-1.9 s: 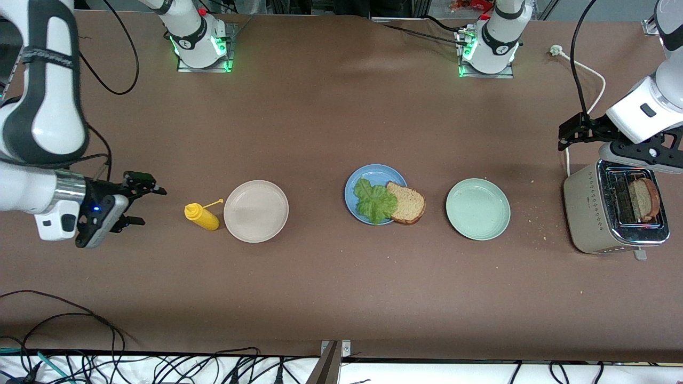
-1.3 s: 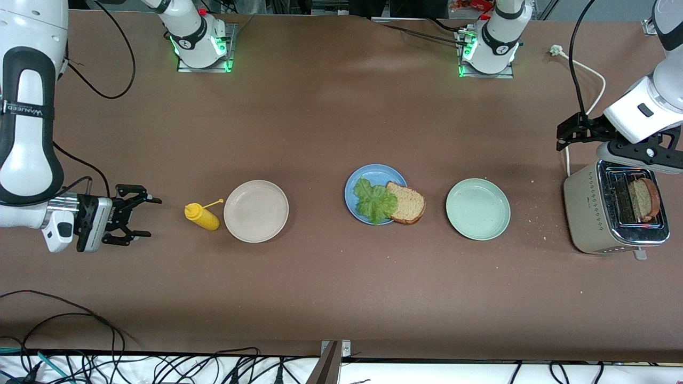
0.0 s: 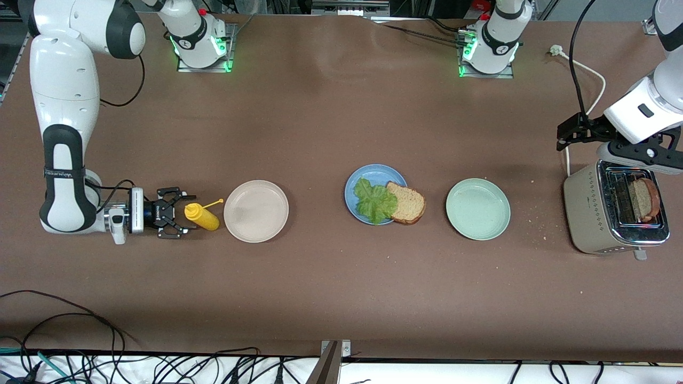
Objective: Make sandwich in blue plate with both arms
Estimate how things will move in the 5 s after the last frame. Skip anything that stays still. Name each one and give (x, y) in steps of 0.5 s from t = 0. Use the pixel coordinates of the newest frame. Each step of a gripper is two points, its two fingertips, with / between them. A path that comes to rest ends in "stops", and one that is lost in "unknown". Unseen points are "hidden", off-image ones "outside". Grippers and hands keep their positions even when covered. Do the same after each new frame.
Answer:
yellow mustard bottle: (202, 217) (203, 216) (204, 216) (203, 217) (199, 219) (220, 211) (272, 196) (307, 170) (328, 147) (332, 166) (331, 173)
robot's right gripper: (196, 226)/(195, 198) (200, 230)/(200, 202) (209, 226)/(209, 208) (211, 221)/(211, 217) (199, 222)/(200, 218) (216, 211)/(216, 209) (259, 187)/(259, 185) (298, 151)/(299, 149) (321, 144)/(322, 143) (323, 164)/(324, 163) (321, 171)/(322, 169)

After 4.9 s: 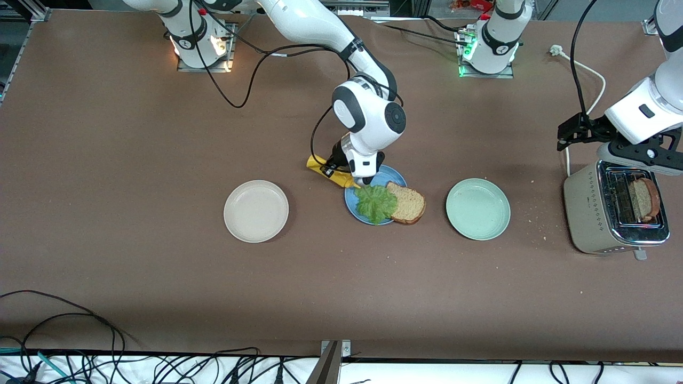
yellow mustard bottle: (331, 173) (331, 173) (331, 174) (331, 174) (331, 174) (321, 172) (304, 181) (247, 197) (192, 206) stops
robot's left gripper: (560, 147)/(603, 156) (560, 147)/(603, 156) (560, 146)/(603, 156) (560, 146)/(603, 156) (560, 146)/(603, 155) (560, 146)/(603, 155) (562, 146)/(605, 156) (614, 167)/(653, 169) (652, 195)/outside (642, 197)/(664, 199) (647, 192)/(652, 192)
robot's right gripper: (321, 170)/(322, 169) (321, 171)/(322, 170) (321, 172)/(322, 170) (321, 173)/(322, 171) (321, 173)/(322, 172) (317, 172)/(318, 170) (285, 170)/(286, 168) (237, 192)/(238, 190) (197, 204)/(197, 202) (195, 206)/(195, 204) (199, 210)/(198, 208)

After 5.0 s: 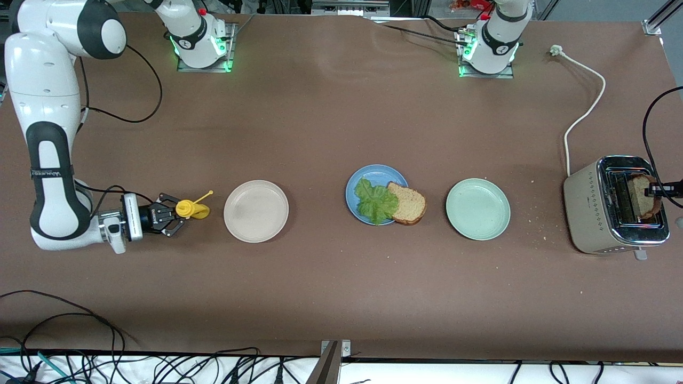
slice of toasted bread: (645, 196) (577, 180) (510, 163) (453, 158) (417, 174) (380, 190) stops
robot's left gripper: (647, 192)/(652, 192) (659, 172)/(663, 173) (564, 146)/(567, 148) (444, 147)/(447, 149) (383, 172)/(385, 173) (384, 188)/(385, 188) (397, 190)/(403, 195) (412, 190)/(428, 205) (452, 181)/(481, 196) (495, 150)/(536, 161) (516, 120)/(558, 127)
robot's right gripper: (198, 210)/(198, 208) (204, 210)/(204, 208) (204, 219)/(202, 207) (192, 229)/(189, 201) (156, 221)/(151, 192) (109, 216)/(109, 182) (74, 191)/(96, 158) (67, 156)/(107, 136) (75, 149)/(118, 136) (56, 142)/(100, 131) (54, 131)/(99, 125)

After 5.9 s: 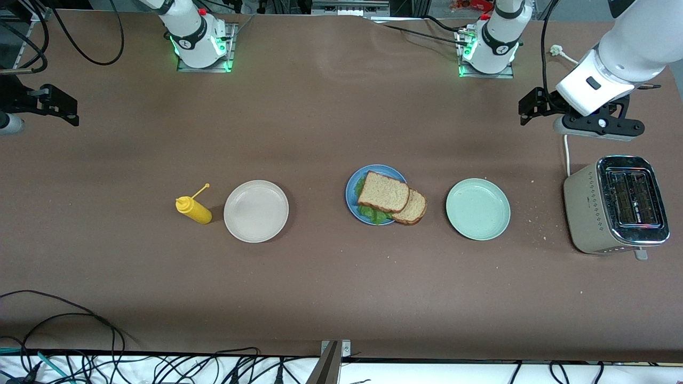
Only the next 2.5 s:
robot's right gripper: (24, 126)/(75, 122) (24, 124)/(75, 121) (35, 123)/(83, 118) (49, 123)/(93, 117) (43, 122)/(87, 117) (38, 120)/(83, 116)

